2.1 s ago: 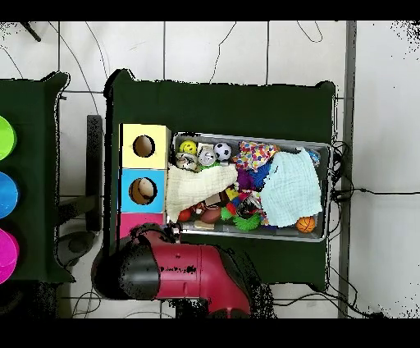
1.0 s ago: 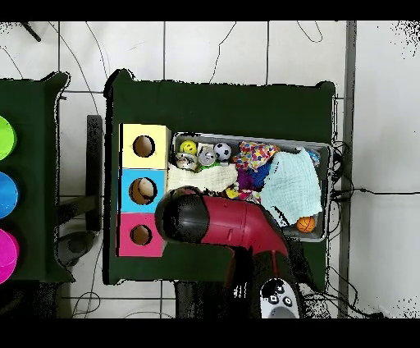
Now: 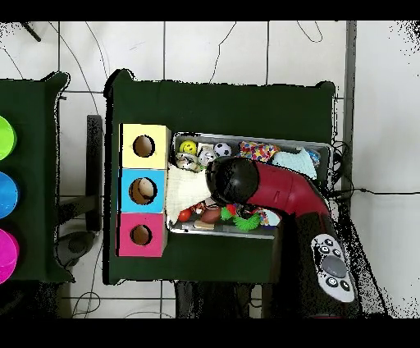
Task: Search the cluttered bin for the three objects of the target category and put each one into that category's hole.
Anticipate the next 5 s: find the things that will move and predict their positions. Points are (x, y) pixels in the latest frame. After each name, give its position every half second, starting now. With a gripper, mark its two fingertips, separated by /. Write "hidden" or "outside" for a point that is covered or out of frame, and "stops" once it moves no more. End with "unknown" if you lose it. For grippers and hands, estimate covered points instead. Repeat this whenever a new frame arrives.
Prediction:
gripper: (220, 170)/(235, 172) (238, 161)/(252, 162) (241, 150)/(255, 150) (239, 143)/(253, 143) (249, 143)/(262, 144) (257, 150)/(270, 151) (254, 156)/(266, 156) (253, 159)/(265, 158) (257, 159)/(269, 158) stops

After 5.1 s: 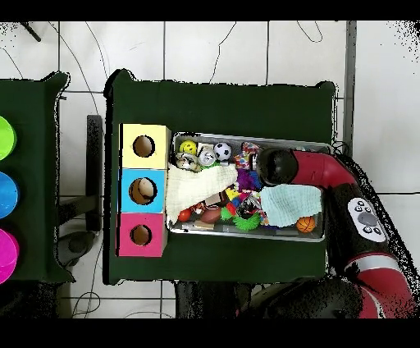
polka-dot cloth: (255, 157) (253, 156) (248, 162) (233, 165) (214, 169) (167, 181) (151, 186) (179, 189) (197, 185) (200, 183) (200, 178)
gripper: (262, 160)/(262, 160) (257, 159)/(257, 159) (253, 163)/(253, 163) (248, 165)/(248, 165) (224, 167)/(224, 167) (169, 177)/(169, 177) (153, 191)/(153, 191) (184, 199)/(184, 199) (206, 196)/(206, 196) (209, 193)/(209, 193) (209, 191)/(213, 192)

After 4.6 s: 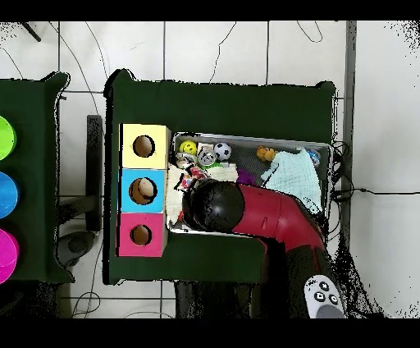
polka-dot cloth: (200, 183) (199, 177) (199, 174) (198, 174) (198, 174) (198, 174) (199, 175) (199, 177) (197, 195) (197, 195) (193, 196)
gripper: (209, 192)/(209, 192) (208, 190)/(216, 193) (210, 187)/(224, 193) (209, 184)/(223, 189) (204, 175)/(217, 180) (201, 180)/(214, 185) (200, 185)/(213, 189) (199, 187)/(212, 191) (206, 193)/(208, 194) (207, 194)/(207, 194) (207, 191)/(207, 191)

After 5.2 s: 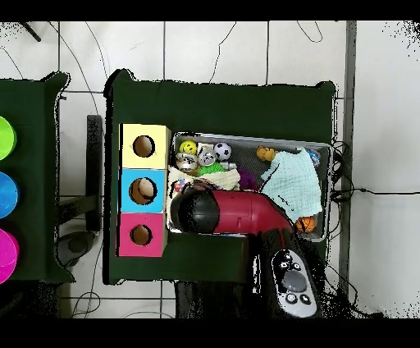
polka-dot cloth: (191, 196) (161, 198) (140, 183) (140, 167) (147, 156) (143, 154) (137, 150) (135, 144) (140, 140) (143, 145) (142, 152)
gripper: (204, 192)/(204, 192) (178, 197)/(178, 197) (153, 182)/(153, 182) (153, 163)/(153, 163) (159, 158)/(159, 158) (154, 160)/(154, 160) (141, 156)/(141, 156) (141, 149)/(141, 149) (150, 141)/(150, 141) (152, 146)/(152, 146) (152, 155)/(152, 155)

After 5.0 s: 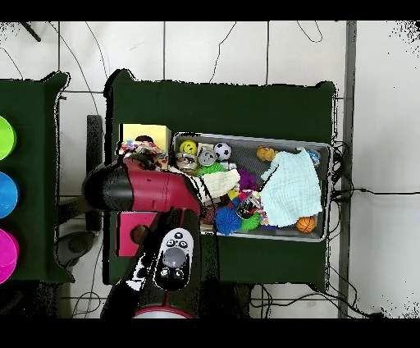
gripper: (152, 155)/(152, 155) (151, 154)/(151, 154) (151, 153)/(151, 153) (152, 149)/(152, 149) (152, 147)/(152, 147) (152, 147)/(152, 147) (154, 146)/(154, 146) (154, 144)/(154, 144) (153, 144)/(153, 144) (146, 140)/(155, 143) (146, 140)/(155, 143)

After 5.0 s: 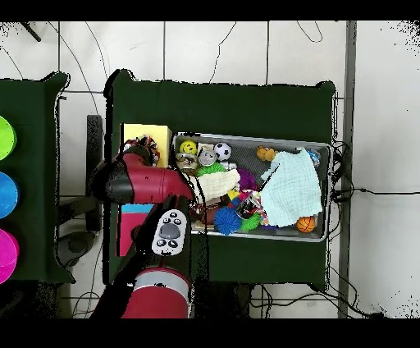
gripper: (146, 140)/(155, 143) (146, 141)/(155, 144) (144, 144)/(153, 148) (143, 145)/(153, 149) (142, 146)/(152, 151) (141, 156)/(153, 161) (143, 171)/(156, 176) (143, 171)/(155, 177) (133, 175)/(147, 182) (136, 170)/(150, 177) (147, 175)/(147, 175)

